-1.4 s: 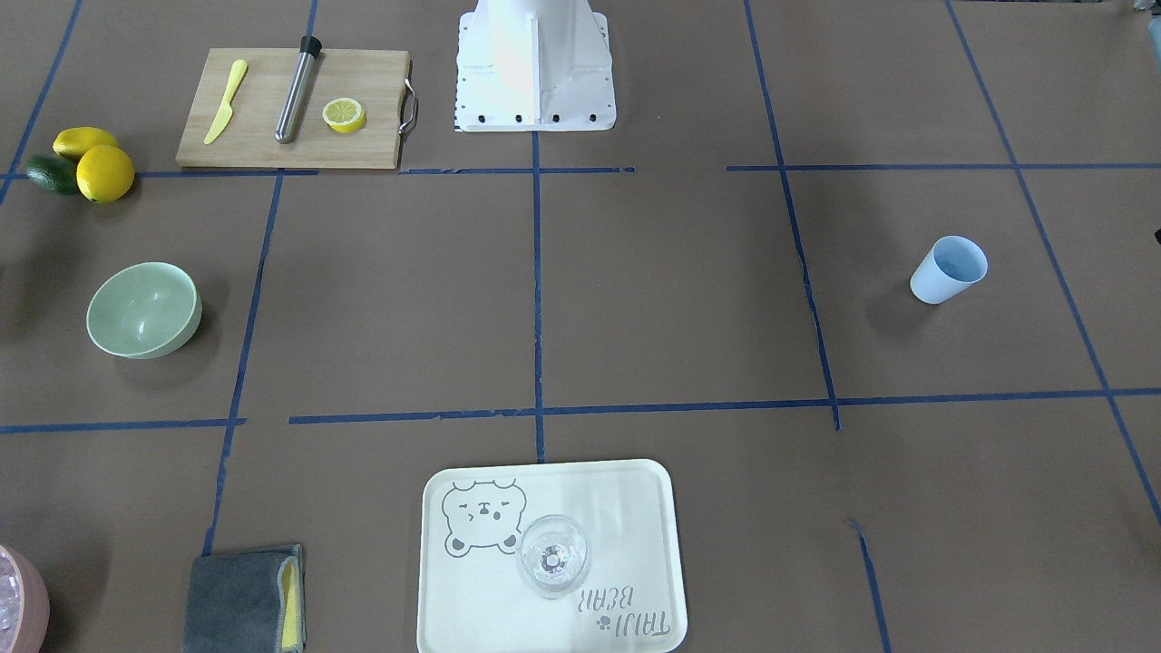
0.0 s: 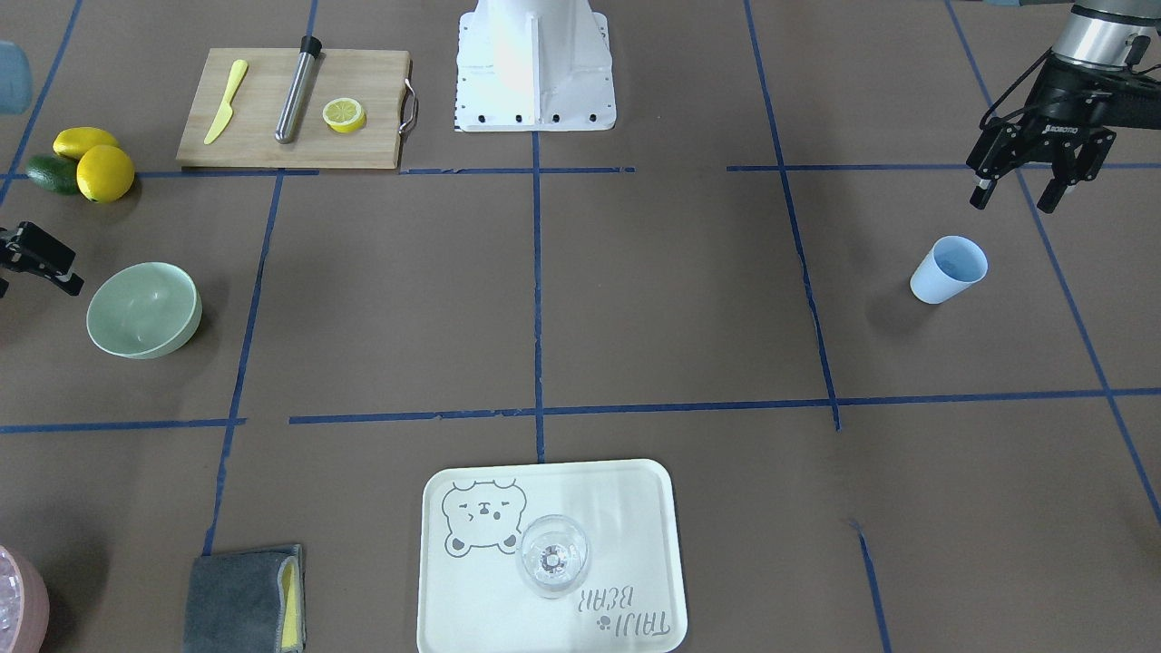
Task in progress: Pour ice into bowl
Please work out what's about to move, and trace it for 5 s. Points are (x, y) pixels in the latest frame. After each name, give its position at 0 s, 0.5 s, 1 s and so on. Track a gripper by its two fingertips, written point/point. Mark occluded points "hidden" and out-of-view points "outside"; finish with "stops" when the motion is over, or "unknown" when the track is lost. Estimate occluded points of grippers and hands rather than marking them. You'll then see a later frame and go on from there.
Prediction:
light green bowl: (143, 310) (143, 310) (144, 310) (152, 297) (164, 281) (212, 267) (365, 262) (444, 247) (510, 230) (561, 232) (603, 246)
robot's left gripper: (1042, 211)/(979, 207) (1035, 212)/(971, 208) (1036, 210)/(971, 205) (1032, 208)/(968, 204) (1012, 208)/(950, 204) (991, 202)/(931, 201) (990, 214)/(933, 214) (984, 222)/(929, 223) (985, 241)/(930, 244) (971, 262)/(915, 265) (969, 270)/(913, 275)
robot's right gripper: (75, 289)/(6, 291) (122, 314)/(59, 318) (142, 311)/(84, 316) (125, 307)/(114, 308) (115, 281)/(112, 281) (176, 280)/(173, 280) (329, 268)/(326, 268) (435, 243)/(431, 243) (481, 227)/(478, 226) (523, 231)/(520, 231) (584, 246)/(581, 246)

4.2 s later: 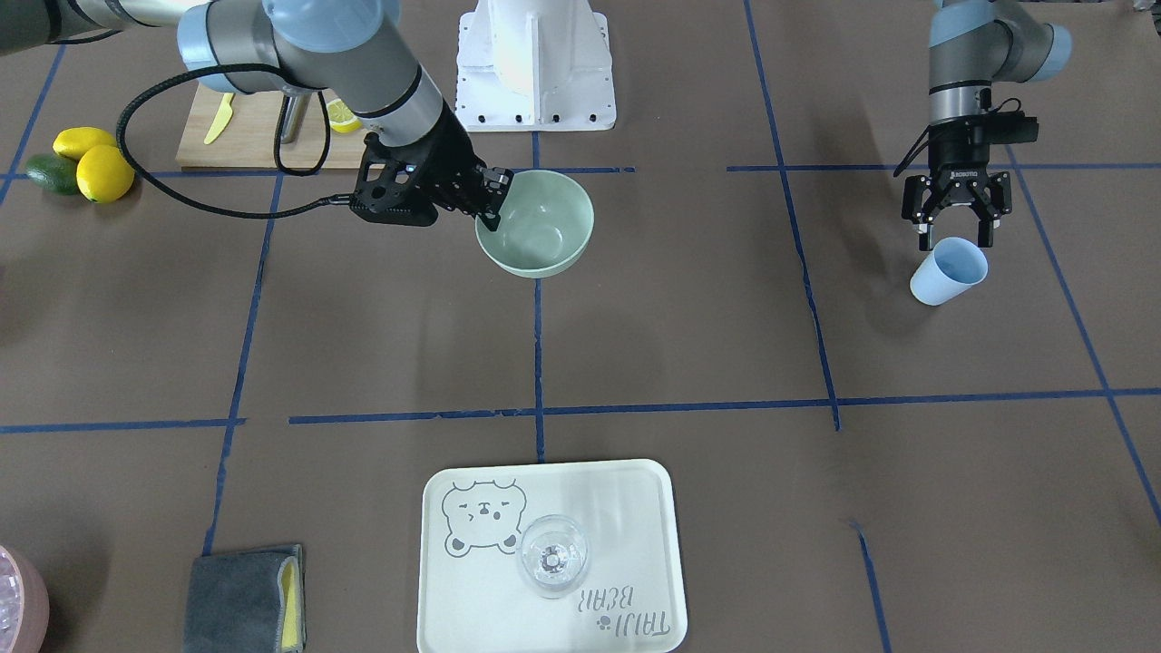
light green bowl: (535, 223) (577, 237) (619, 251) (661, 266) (669, 265) (672, 267) stops
light blue cup: (947, 270) (947, 270) (947, 270) (947, 270) (947, 270) (948, 271) (949, 272) (950, 274) (944, 268) (938, 262) (913, 258)
robot's left gripper: (983, 248)/(927, 251) (968, 267)/(912, 271) (970, 270)/(912, 275) (969, 272)/(912, 276) (963, 277)/(907, 282) (967, 282)/(916, 287) (976, 284)/(925, 290) (968, 288)/(926, 292) (968, 283)/(923, 285) (974, 276)/(922, 278) (939, 278)/(884, 279)
robot's right gripper: (494, 226)/(491, 225) (547, 237)/(544, 237) (596, 251)/(593, 250) (616, 262)/(613, 261) (624, 262)/(621, 261) (626, 259)/(623, 258) (629, 261)/(626, 260) (642, 264)/(623, 262) (668, 257)/(610, 251) (624, 252)/(563, 247) (536, 260)/(475, 252)

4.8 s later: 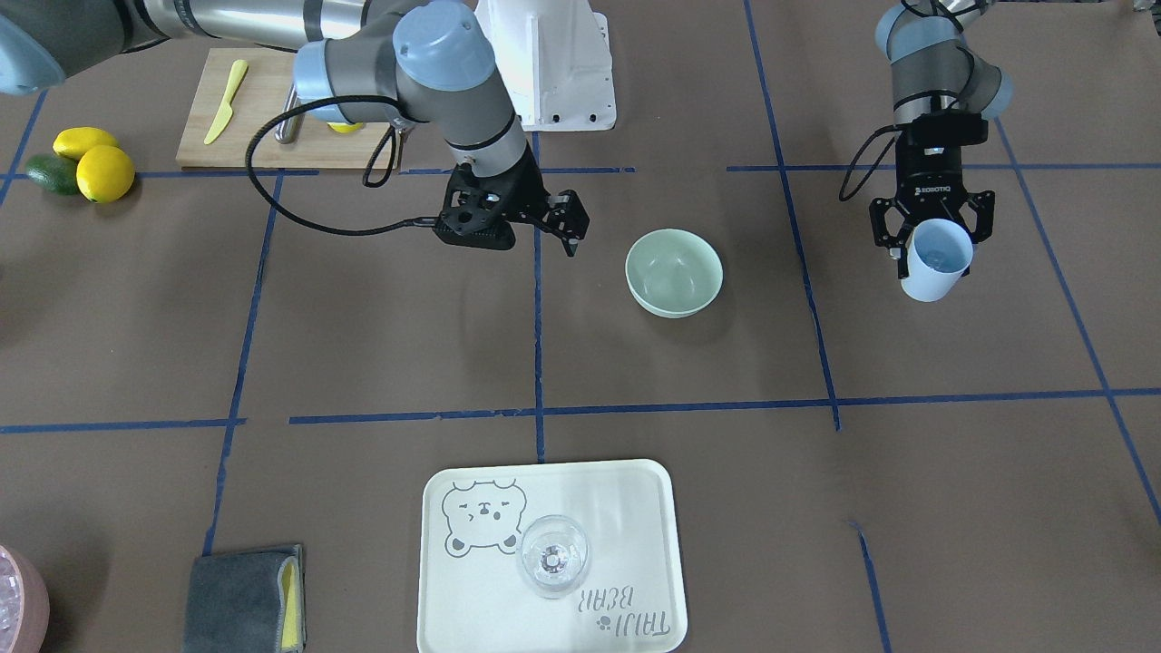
light blue cup: (934, 259) (891, 258) (846, 255) (778, 239) (757, 235) (746, 233) (755, 238) stops
pile of clear ice cubes: hidden hidden (846, 255) (776, 242) hidden hidden hidden hidden hidden (668, 287) (668, 287)
robot's left gripper: (961, 276)/(907, 278) (918, 278)/(863, 280) (877, 271)/(823, 276) (807, 254)/(759, 259) (763, 243)/(725, 255) (767, 240)/(742, 256) (768, 244)/(755, 259) (763, 248)/(762, 262) stops
robot's right gripper: (571, 251)/(511, 245) (502, 265)/(439, 259) (466, 269)/(403, 266) stops

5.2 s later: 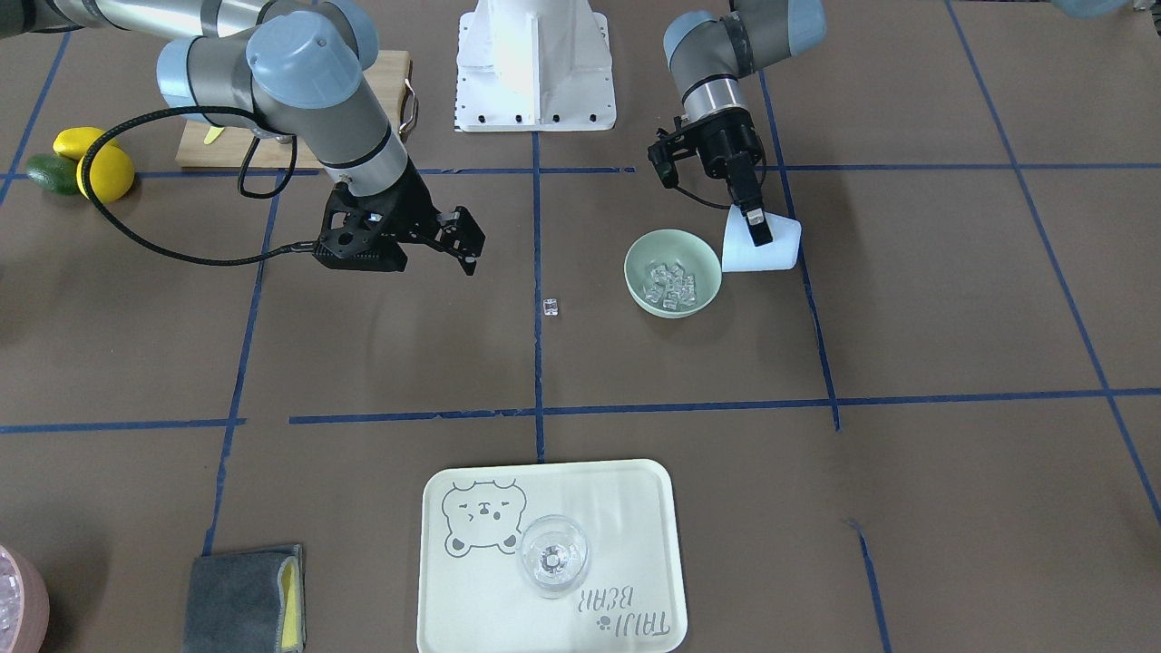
light blue cup: (760, 241) (757, 241) (786, 240) (819, 238) (855, 236) (926, 232) (936, 246) (943, 261) (947, 272) (949, 279) (949, 281)
robot's left gripper: (766, 245)/(767, 260) (775, 245)/(754, 263) (779, 244)/(740, 263) (797, 249)/(750, 265) (887, 246)/(836, 259) (955, 246)/(902, 253) (966, 259)/(916, 262) (971, 275)/(924, 277) (968, 289)/(924, 292) (981, 285)/(926, 290) (977, 280)/(917, 283)
robot's right gripper: (470, 270)/(407, 267) (471, 269)/(408, 266) (471, 269)/(409, 266) (473, 268)/(410, 265) (481, 262)/(418, 261) (495, 255)/(432, 255) (534, 257)/(472, 255) (558, 254)/(497, 251) (585, 250)/(524, 246) (594, 249)/(533, 246) (608, 255)/(547, 251)

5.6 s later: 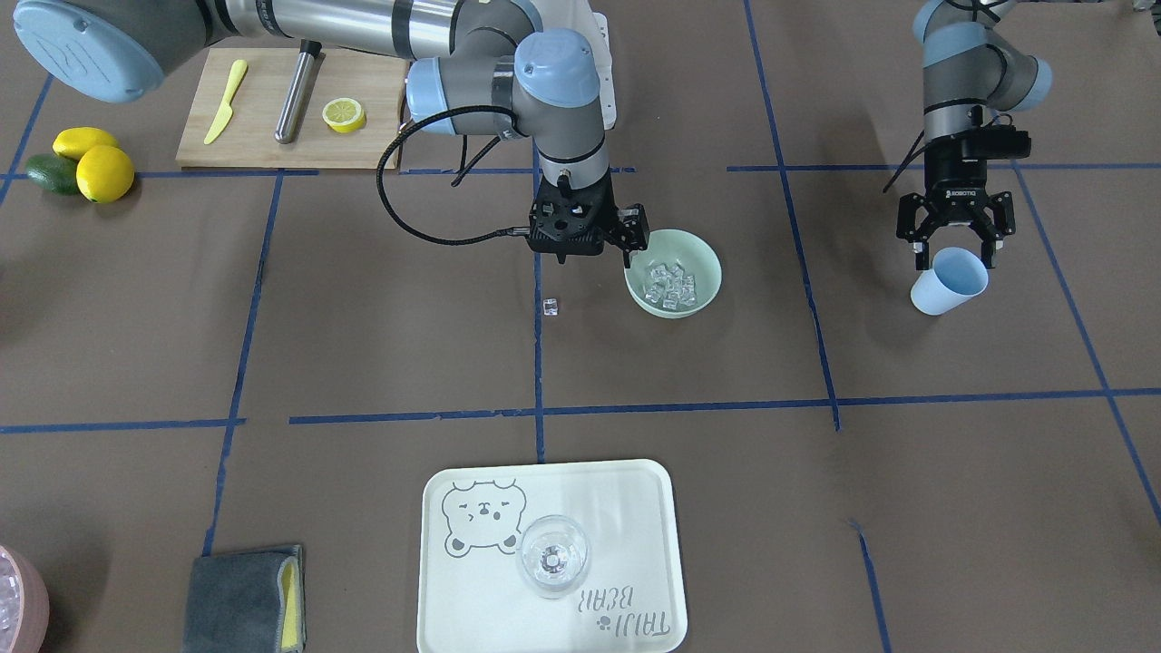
light green bowl: (673, 274) (673, 274) (673, 274) (675, 272) (687, 261) (698, 250) (651, 224) (541, 216) (405, 226) (308, 244) (215, 264)
pile of clear ice cubes: (668, 287) (668, 287) (668, 287) (670, 284) (681, 274) (691, 263) (646, 237) (543, 228) (415, 237) (322, 253) (234, 271)
robot's left gripper: (986, 270)/(925, 271) (1008, 271)/(944, 274) (1014, 272)/(949, 274) (1023, 272)/(957, 275) (1048, 276)/(978, 279) (1113, 282)/(1033, 283) outside/(1120, 274) outside/(1146, 260) outside/(1137, 256) outside outside
robot's right gripper: (625, 263)/(565, 259) (630, 265)/(570, 262) (647, 266)/(588, 262) (649, 272)/(595, 268) (630, 273)/(620, 273) (649, 262)/(646, 262) (622, 233)/(618, 234) (502, 219)/(498, 220) (364, 236)/(360, 236) (223, 261)/(219, 261) (123, 291)/(120, 292)

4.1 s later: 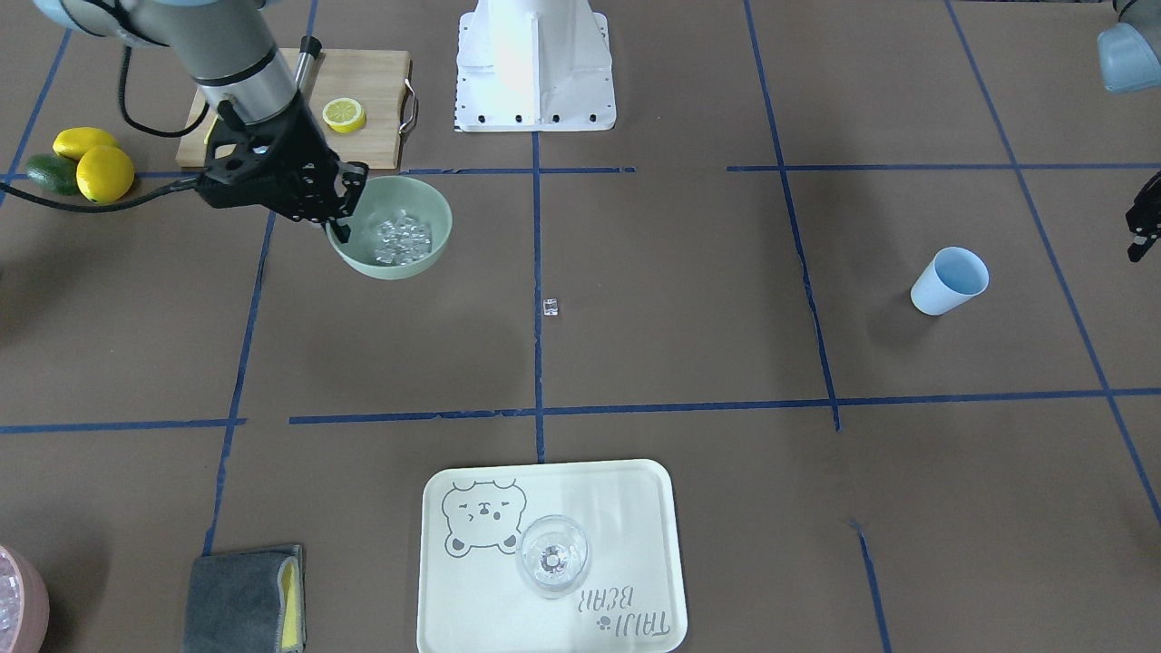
light green bowl: (390, 227) (297, 246) (205, 266) (112, 285) (104, 288) stops
pile of clear ice cubes: (401, 238) (312, 255) (224, 273) (135, 291) (128, 294) stops
robot's left gripper: outside/(1136, 256) outside outside outside outside outside outside outside stops
robot's right gripper: (348, 239)/(344, 239) (210, 265)/(206, 265) (114, 293)/(111, 293) (73, 293)/(69, 294) (58, 296)/(13, 299) outside outside outside outside outside outside

